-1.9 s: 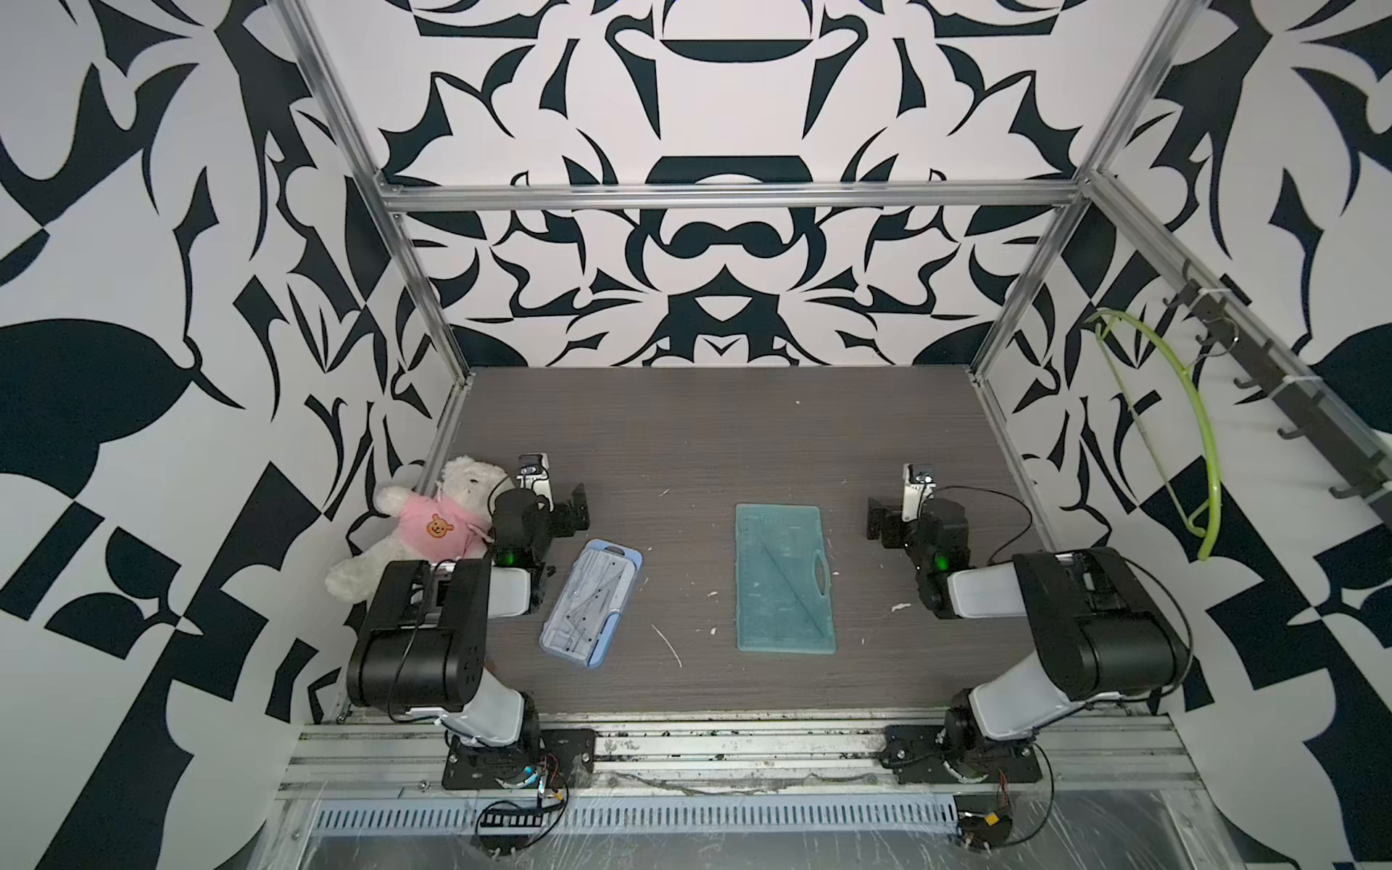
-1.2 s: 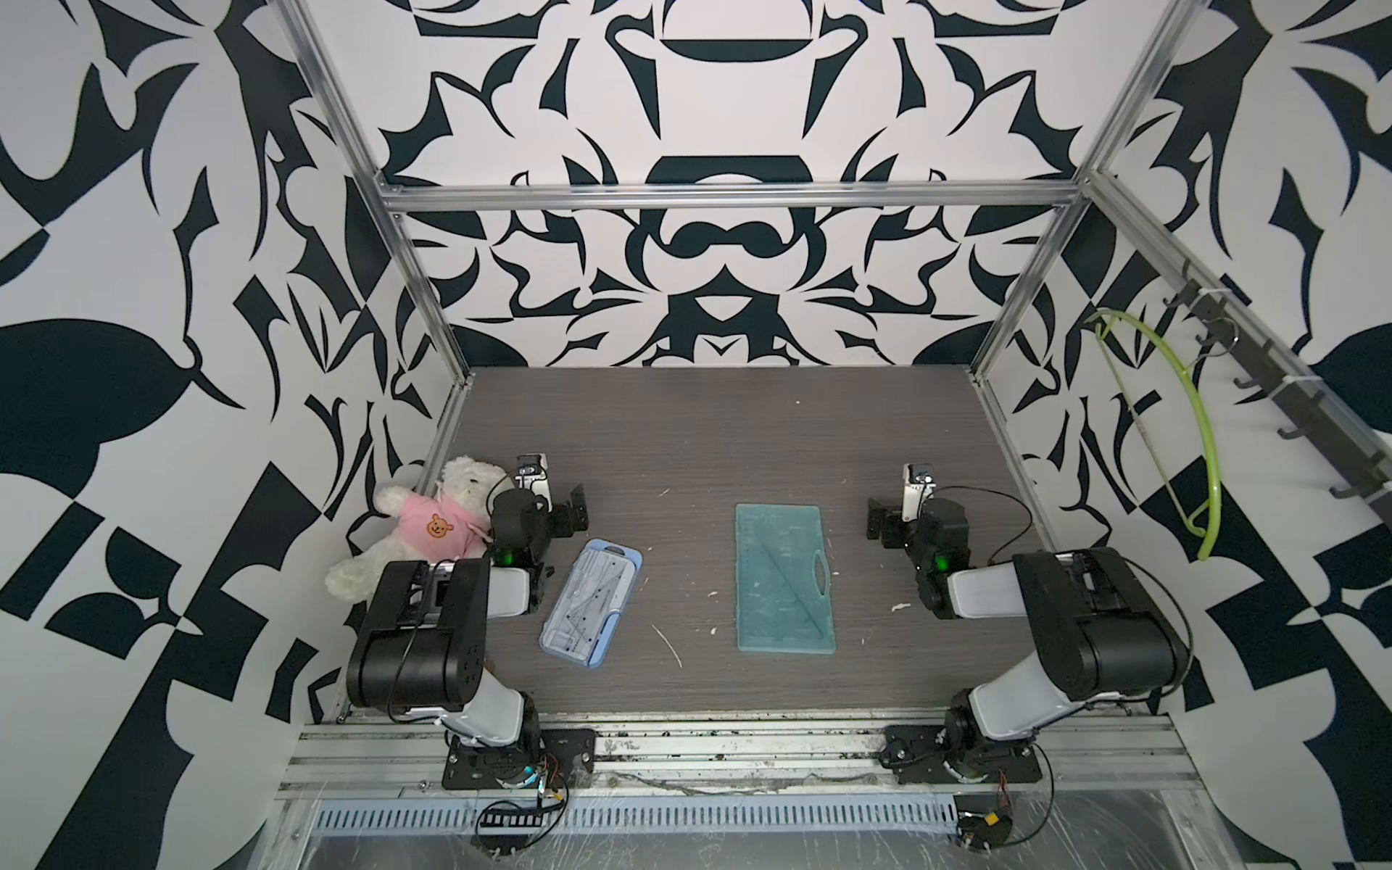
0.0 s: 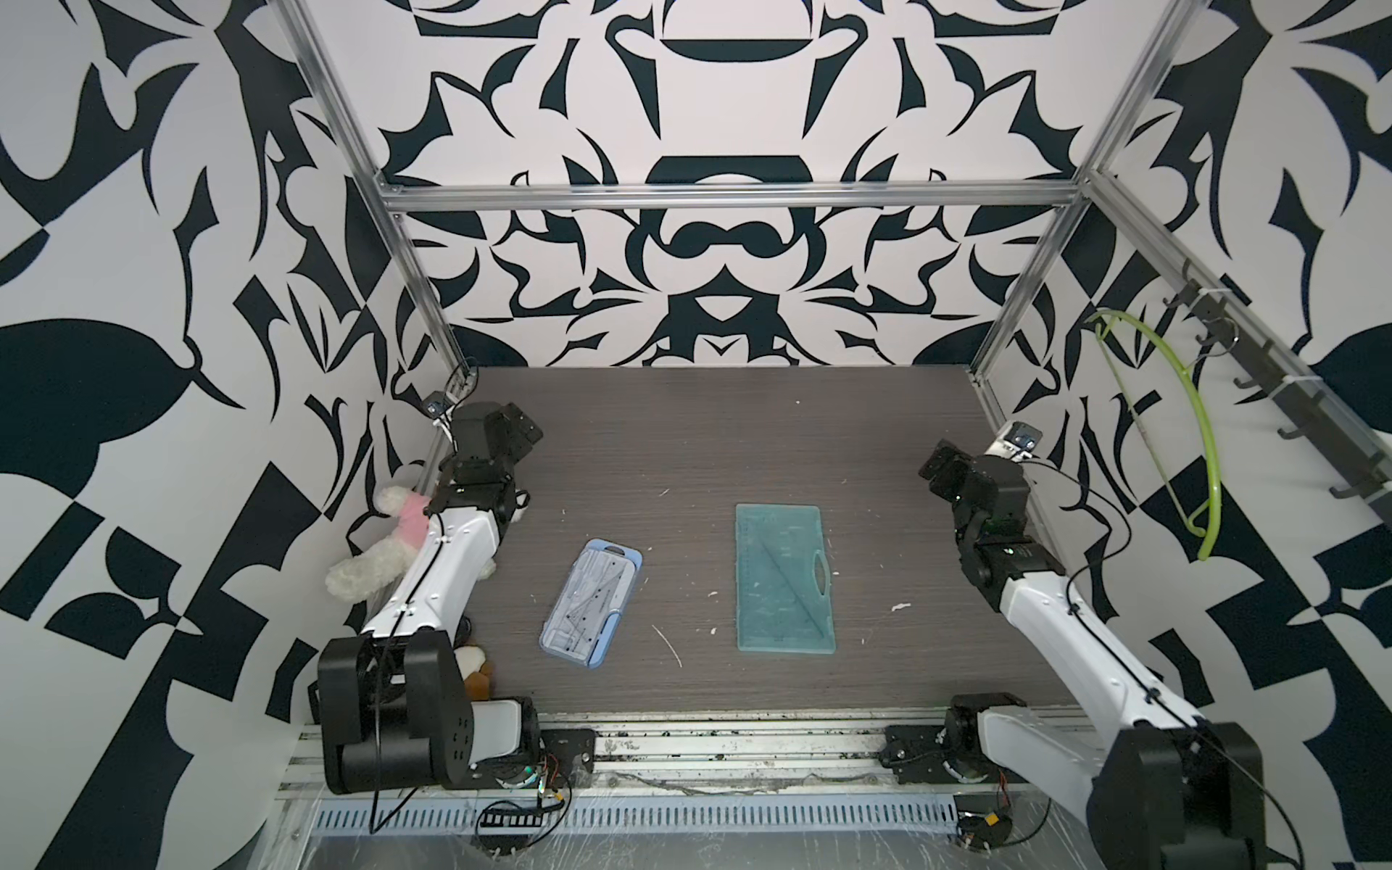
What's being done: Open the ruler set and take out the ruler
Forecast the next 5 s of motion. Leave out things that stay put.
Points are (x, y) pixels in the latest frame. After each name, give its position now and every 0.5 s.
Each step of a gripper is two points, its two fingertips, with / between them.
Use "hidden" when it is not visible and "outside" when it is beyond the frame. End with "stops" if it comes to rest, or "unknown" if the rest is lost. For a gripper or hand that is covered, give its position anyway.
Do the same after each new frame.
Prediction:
robot's left gripper: (473, 451)/(518, 413) (581, 461)/(628, 439) (674, 518)/(731, 519) (784, 568)/(835, 583) (825, 590)/(868, 599) (827, 577)/(867, 585) (821, 576)/(846, 581) (827, 580)/(837, 584) (816, 581)/(831, 593) stops
robot's right gripper: (941, 442)/(992, 470) (914, 468)/(961, 490) (862, 507)/(908, 521) (916, 530)/(958, 554) (921, 541)/(954, 559) (925, 546)/(952, 562) (929, 552)/(941, 558) stops

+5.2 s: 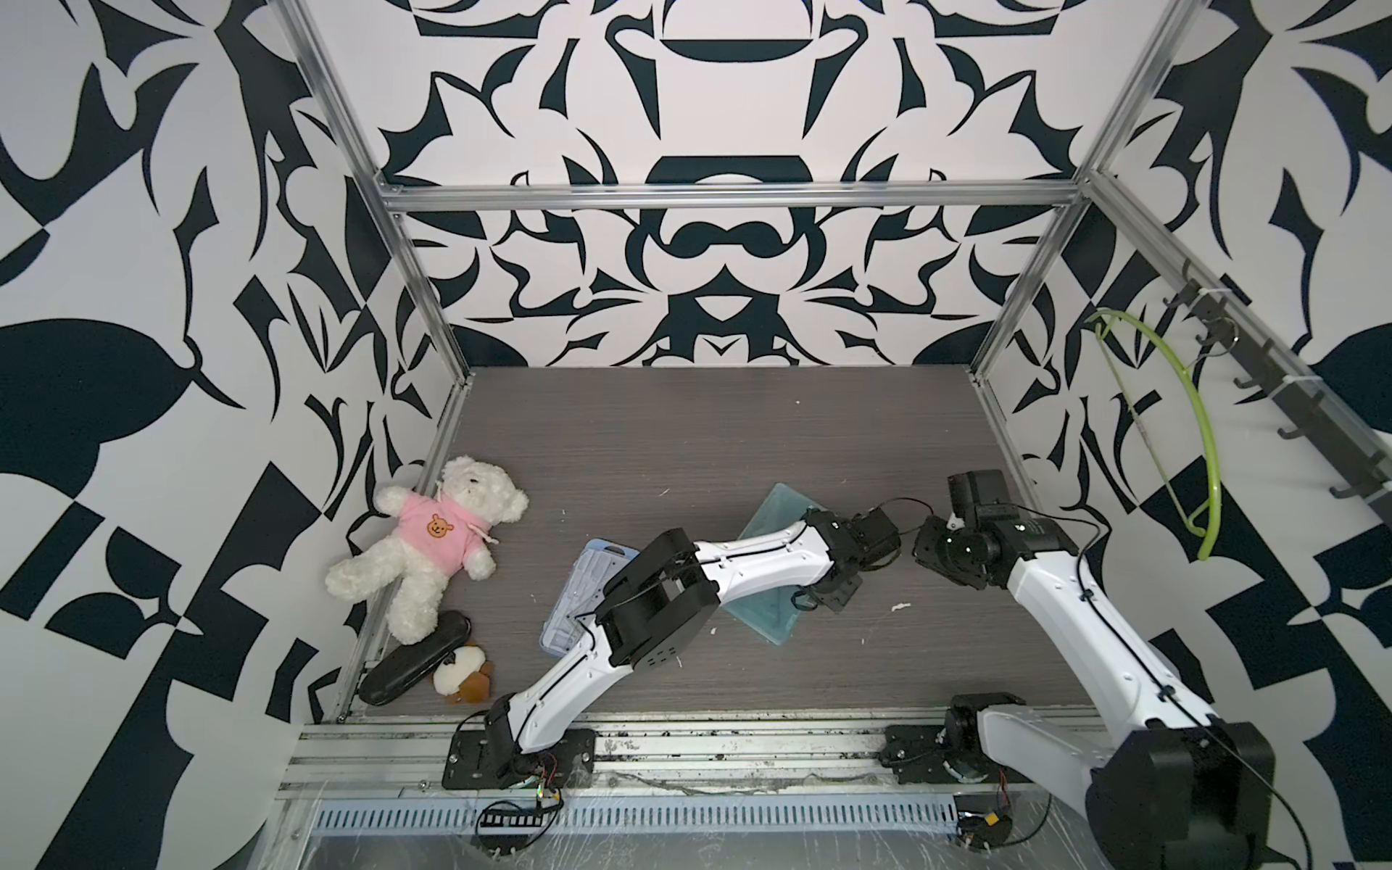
robot's left gripper: (815, 582)/(819, 585) (811, 580)/(815, 583) (812, 549)/(816, 551) (825, 566)/(829, 568) stops
robot's right gripper: (920, 550)/(937, 560) (910, 543)/(939, 559) (888, 528)/(908, 544) (861, 514)/(872, 532) (852, 509)/(861, 527) (844, 514)/(851, 529) stops

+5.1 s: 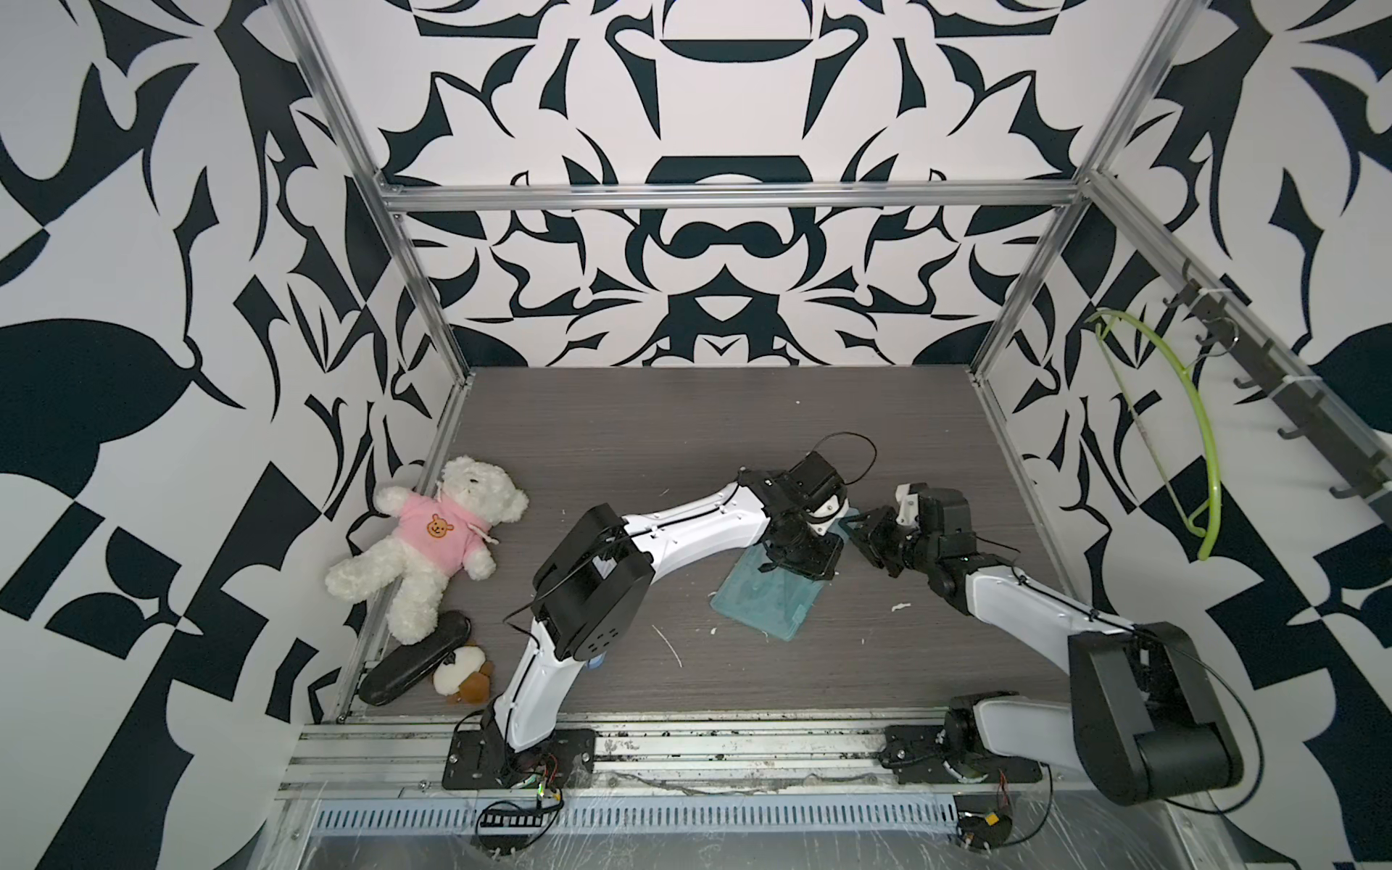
teal translucent ruler case: (785, 561) (789, 564) (796, 568) (807, 567) (799, 563) (747, 558) (766, 562) (771, 568) stops
robot's left gripper: (828, 576)/(833, 578) (830, 575)/(834, 576) (834, 577)/(838, 579) (848, 576)/(852, 578) (845, 569)/(849, 571) (788, 567)/(792, 568) (811, 569)/(815, 570) (816, 577)/(820, 578) (817, 577)/(822, 578) stops
robot's right gripper: (841, 522)/(847, 532) (844, 524)/(850, 530) (849, 525)/(855, 532) (866, 520)/(872, 527) (874, 520)/(881, 529) (873, 513)/(884, 526) (855, 525)/(867, 543) (829, 521)/(838, 536) (827, 520)/(834, 529) (831, 523)/(836, 529) (847, 526)/(853, 531)

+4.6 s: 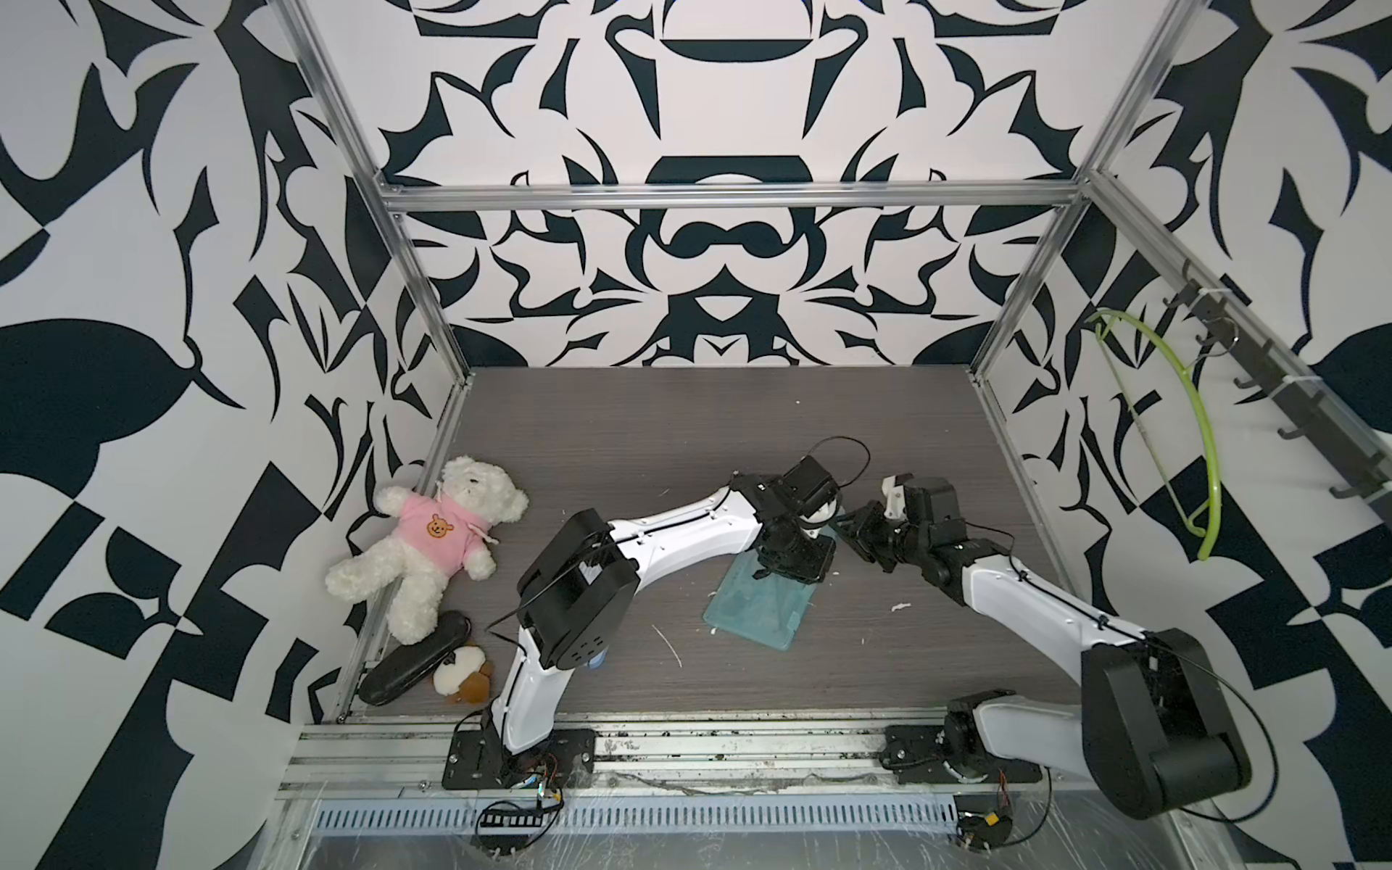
robot's right gripper: (832, 524)/(836, 530) (849, 525)/(854, 529) (855, 534)/(859, 537) (843, 543)/(854, 558) (841, 525)/(847, 537) stops

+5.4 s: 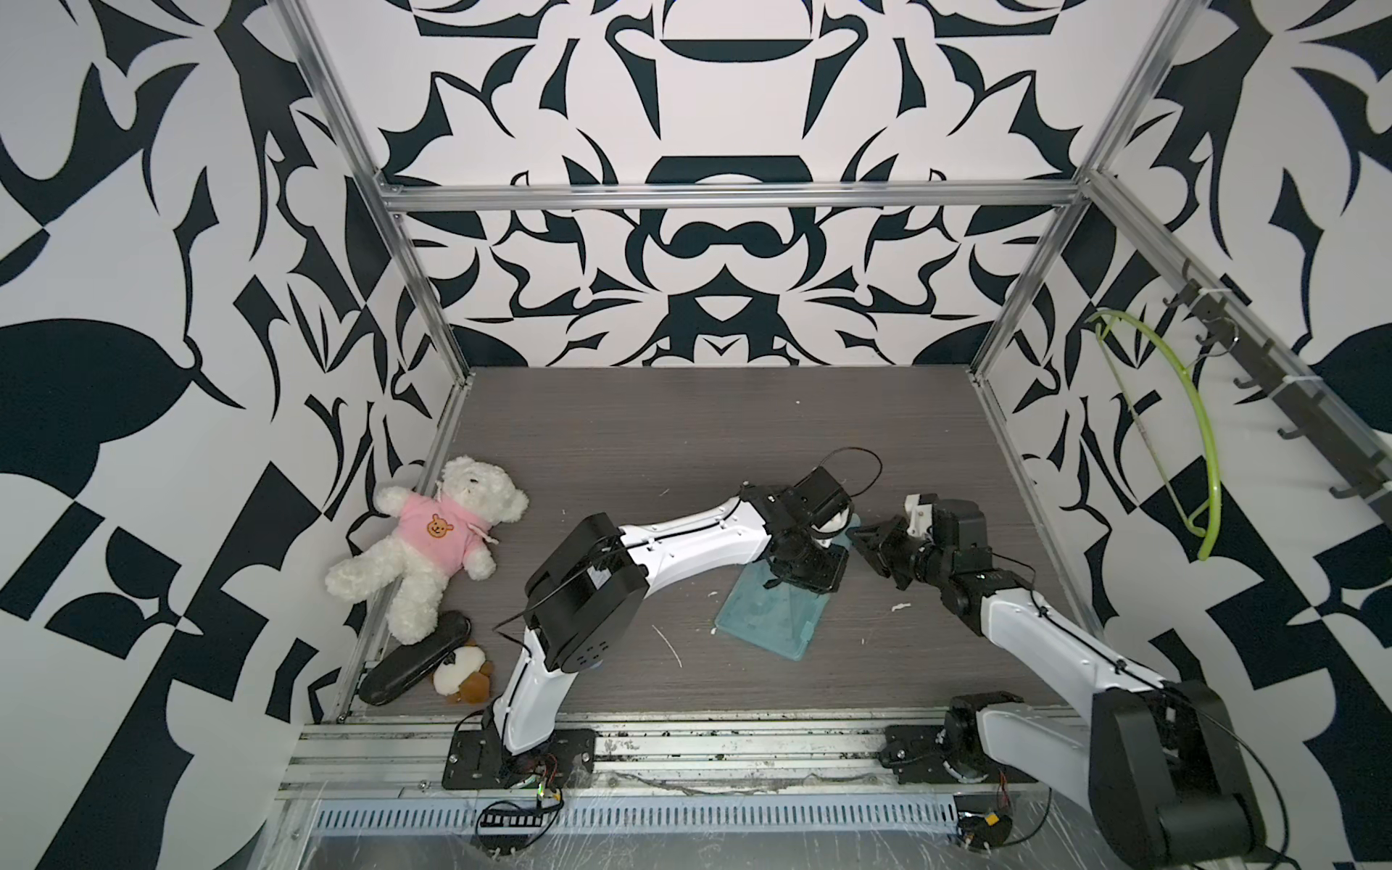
robot's left gripper: (831, 587)/(835, 588) (842, 580)/(847, 581) (804, 588)/(808, 589) (809, 573)/(813, 573) stops
robot's right gripper: (848, 533)/(851, 539) (864, 524)/(866, 530) (867, 504)/(867, 505) (864, 533)/(870, 546) (815, 597)/(825, 611) (805, 591)/(811, 599) (797, 597)/(805, 606) (797, 599)/(803, 606) (800, 604)/(806, 612) stops

